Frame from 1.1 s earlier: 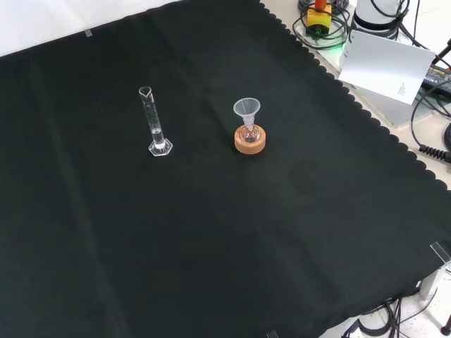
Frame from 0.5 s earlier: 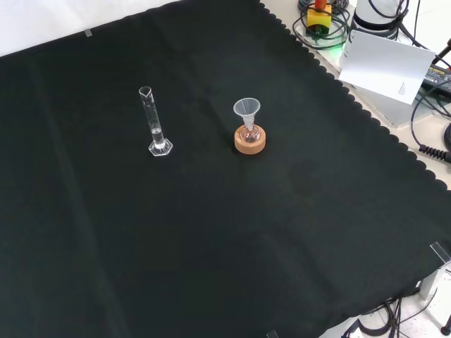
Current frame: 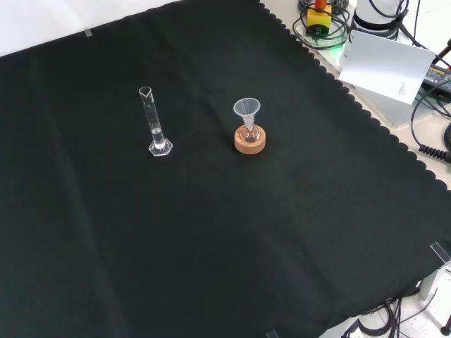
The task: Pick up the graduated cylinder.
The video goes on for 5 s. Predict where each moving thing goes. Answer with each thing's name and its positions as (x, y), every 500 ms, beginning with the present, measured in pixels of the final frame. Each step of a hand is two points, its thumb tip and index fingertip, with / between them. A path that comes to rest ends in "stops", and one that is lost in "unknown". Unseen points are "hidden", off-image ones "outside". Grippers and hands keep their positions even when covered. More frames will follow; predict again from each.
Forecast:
robot hand: outside outside (199, 15)/(154, 2) (187, 37)/(138, 25) (178, 50)/(130, 38) (175, 66)/(127, 56) (170, 82)/(125, 73) (170, 98)/(127, 91) (167, 107)/(123, 103) (168, 111)/(124, 108) (169, 113)/(127, 112)

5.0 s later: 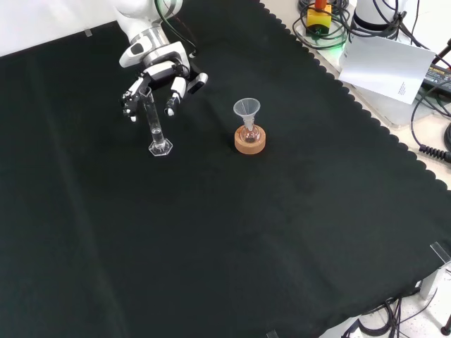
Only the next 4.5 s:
clear graduated cylinder: (154, 122) (154, 122) (154, 122) (154, 122) (154, 122) (154, 121) (156, 118) (156, 112) (160, 97) (162, 88)
robot hand: (169, 113)/(127, 112) (170, 116)/(130, 116) (171, 119)/(133, 120) (171, 123)/(137, 125) (167, 122)/(136, 123) (165, 123)/(138, 124) (162, 122)/(150, 124) (160, 118)/(149, 120) (166, 106)/(155, 107) (169, 99)/(158, 99)

